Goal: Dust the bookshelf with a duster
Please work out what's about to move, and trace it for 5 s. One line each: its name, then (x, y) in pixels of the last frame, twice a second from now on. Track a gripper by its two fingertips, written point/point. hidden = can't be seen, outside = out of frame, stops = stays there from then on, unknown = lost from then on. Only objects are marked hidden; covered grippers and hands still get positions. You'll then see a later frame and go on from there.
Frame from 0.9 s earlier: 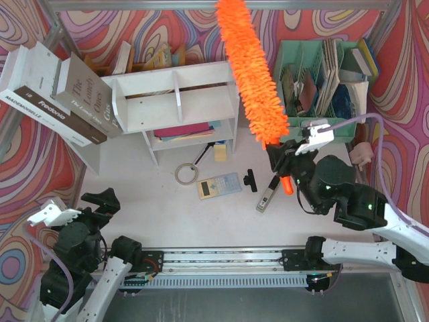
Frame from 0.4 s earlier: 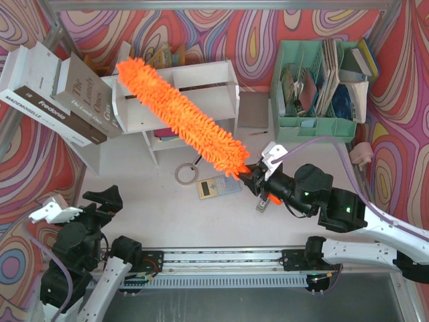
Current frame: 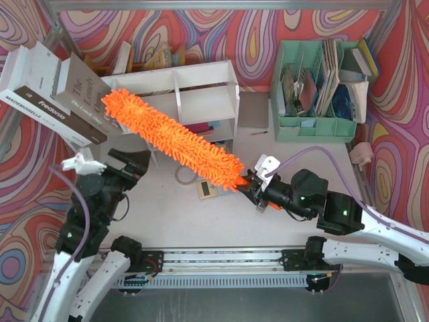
orange fluffy duster: (180, 144) (179, 149) (184, 149) (171, 168) (158, 185) (148, 196) (155, 195) stops
robot's left gripper: (135, 164)/(148, 150) (164, 139)/(172, 129) (181, 134)/(181, 134) (168, 157)/(168, 157) (145, 180)/(145, 180) (143, 192)/(143, 190) (138, 204)/(145, 187) (132, 188)/(151, 174) (126, 165)/(150, 153) (119, 168)/(141, 159) (120, 167)/(143, 162)
robot's right gripper: (236, 185)/(240, 178) (234, 188)/(238, 181) (247, 187)/(252, 179) (253, 174)/(273, 158) (250, 168)/(274, 152) (246, 168)/(272, 151) (243, 164)/(270, 152) (249, 152)/(278, 146) (253, 144)/(278, 145) (277, 146)/(301, 151) (294, 156)/(316, 163)

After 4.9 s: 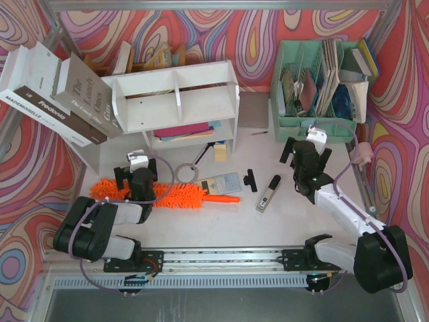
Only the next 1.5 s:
robot's right gripper: (290, 152)/(313, 159) (290, 160)/(312, 165) (281, 159)/(302, 159) (279, 157)/(300, 157)

